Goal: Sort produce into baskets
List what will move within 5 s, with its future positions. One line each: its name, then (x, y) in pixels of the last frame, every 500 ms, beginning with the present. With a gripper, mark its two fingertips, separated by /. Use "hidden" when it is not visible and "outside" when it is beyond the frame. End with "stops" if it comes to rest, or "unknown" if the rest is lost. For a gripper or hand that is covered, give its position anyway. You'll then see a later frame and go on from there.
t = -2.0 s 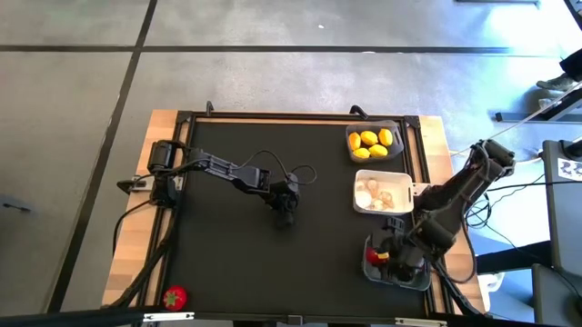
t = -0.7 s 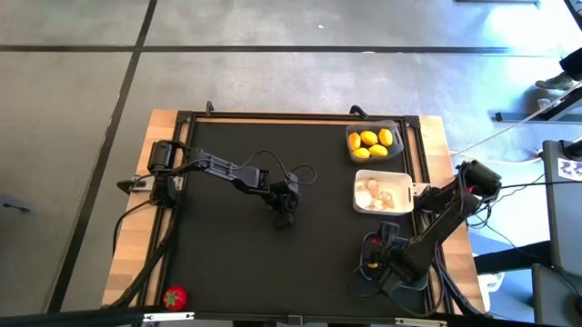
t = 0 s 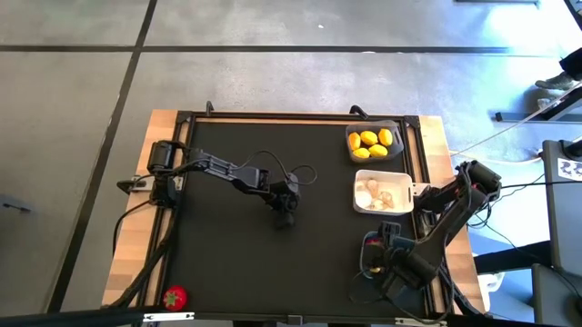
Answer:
red tomato: (175, 298) (175, 298) (175, 298) (175, 298) (175, 298) hidden hidden hidden (227, 249) (266, 219) (281, 219)
left gripper: (287, 221)/(285, 223) (261, 240)/(258, 242) (235, 259)/(232, 261) (226, 274)/(216, 277) (203, 290)/(184, 293) (189, 297)/(164, 298) (187, 297)/(164, 299) (202, 280)/(184, 287) (235, 242)/(222, 257) (270, 209)/(262, 229) (285, 210)/(277, 228)
right gripper: (376, 259)/(372, 237) (375, 258)/(371, 237) (374, 257)/(370, 237) (373, 257)/(370, 237) (368, 254)/(363, 235) (360, 249)/(353, 231) (358, 247)/(351, 229) (357, 245)/(350, 227) stops

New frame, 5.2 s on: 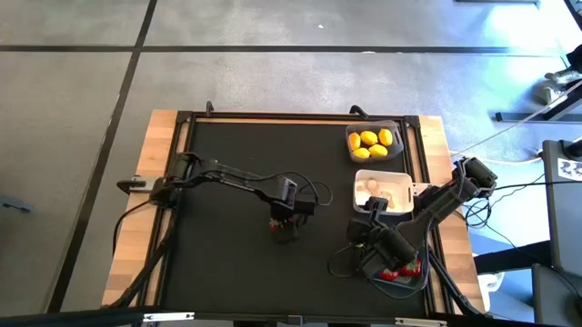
red tomato: (280, 223) (284, 225) (285, 226) (285, 226) (285, 226) (285, 226) (285, 226) (285, 225) (287, 222) (294, 219) (327, 220)
left gripper: (283, 213)/(276, 232) (287, 213)/(278, 236) (288, 212)/(279, 238) (282, 222)/(275, 241) (275, 231)/(270, 243) (269, 234)/(264, 243) (262, 237)/(259, 243) (257, 238)/(255, 242) stops
right gripper: (356, 242)/(348, 223) (356, 242)/(348, 223) (356, 242)/(348, 223) (347, 247)/(339, 227) (337, 250)/(329, 229) (319, 245)/(312, 223) (302, 239)/(296, 218) (288, 235)/(283, 213) (289, 231)/(285, 212) (296, 228)/(292, 209) (329, 229)/(324, 210)

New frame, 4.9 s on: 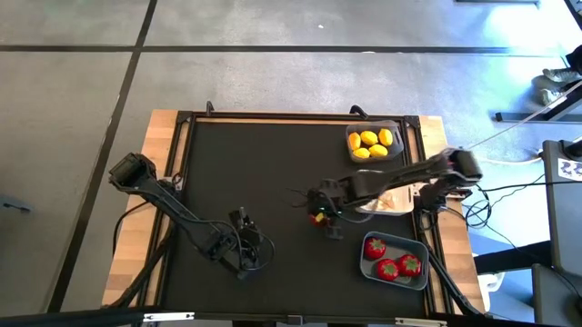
red tomato: (319, 217) (356, 231) (386, 242) (389, 246) (393, 250) (396, 254) stops
right gripper: (322, 226)/(316, 207) (360, 240)/(353, 221) (391, 251)/(383, 233) (393, 255)/(386, 237) (395, 259)/(390, 240) (398, 263)/(393, 243) (400, 253)/(393, 238) (386, 238)/(380, 231) stops

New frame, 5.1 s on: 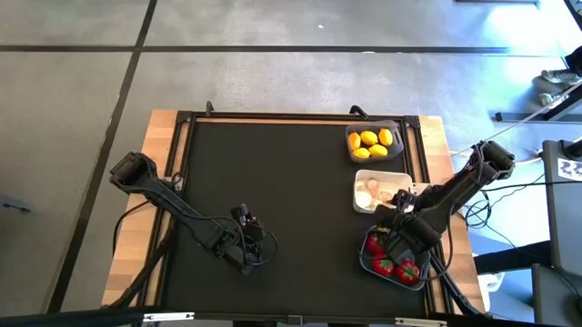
red tomato: (397, 257) (395, 263) (394, 269) stops
red tomato: (376, 244) (373, 255) (371, 264) (371, 271) stops
red tomato: (382, 265) (382, 277) (382, 286) (383, 292) stops
red tomato: (407, 272) (408, 280) (409, 287) stops
blue-gray plastic basket: (395, 259) (394, 269) (393, 276) stops
left gripper: (263, 233)/(260, 236) (263, 233)/(260, 236) (262, 232)/(260, 236) (261, 231)/(258, 234) (259, 213)/(258, 217) (259, 201)/(258, 205) (255, 196)/(255, 199) (247, 190)/(247, 192) (236, 182)/(236, 183) (233, 181)/(233, 183) (231, 182)/(231, 184)
right gripper: (383, 238)/(379, 233) (381, 249)/(377, 245) (379, 257)/(375, 254) (378, 262)/(375, 259) (360, 214)/(358, 210) (350, 189)/(350, 186) (345, 186)/(345, 184) (353, 182)/(353, 180) (362, 179)/(362, 178) (358, 182)/(358, 180) (358, 186)/(358, 184)

